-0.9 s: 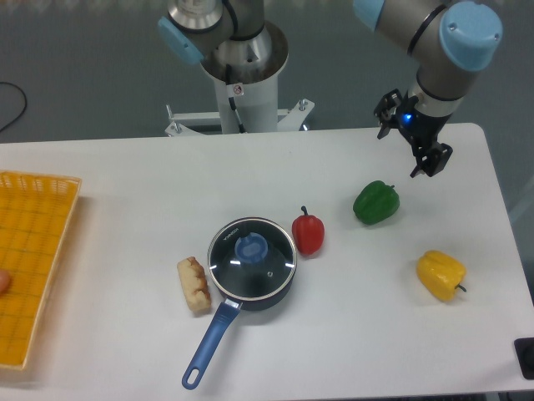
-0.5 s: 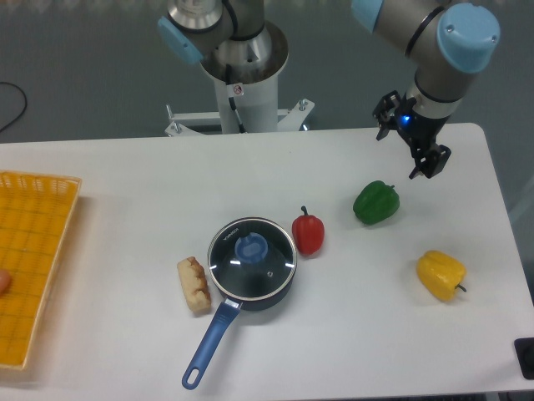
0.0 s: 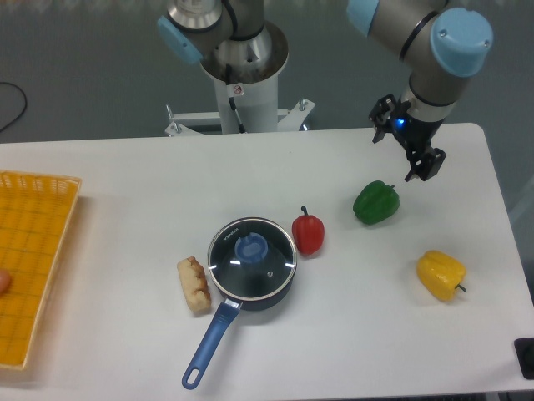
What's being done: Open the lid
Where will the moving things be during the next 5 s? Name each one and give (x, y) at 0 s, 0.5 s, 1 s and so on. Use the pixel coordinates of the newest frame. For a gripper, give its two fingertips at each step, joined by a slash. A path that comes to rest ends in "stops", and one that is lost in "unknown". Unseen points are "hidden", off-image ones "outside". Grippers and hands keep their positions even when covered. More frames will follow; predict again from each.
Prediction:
gripper: (407, 176)/(377, 141) (409, 183)/(375, 152) (406, 181)/(361, 163) (388, 184)/(340, 180) (344, 224)/(295, 226) (310, 229)/(261, 235) (294, 223)/(254, 247) (278, 234)/(237, 257) (267, 242)/(226, 262) (266, 244)/(228, 261) (265, 244)/(230, 259)

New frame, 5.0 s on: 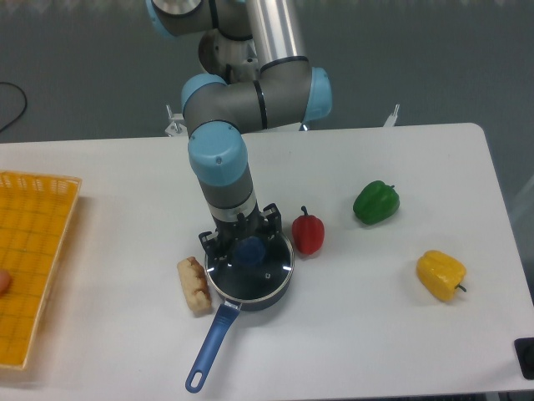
glass lid with blue knob: (249, 260) (249, 260) (250, 260) (252, 259) (256, 258) (257, 257) (257, 257) (261, 252) (272, 244) (298, 238) (317, 232)
gripper: (265, 244)/(230, 259) (265, 244)/(233, 257) (273, 242)/(234, 258) (275, 242)/(234, 259) (275, 244)/(242, 257) (273, 245)/(244, 257) (272, 246)/(245, 257) (273, 240)/(244, 247) (285, 238)/(256, 237) (313, 234)/(285, 226) (332, 230)/(307, 218)

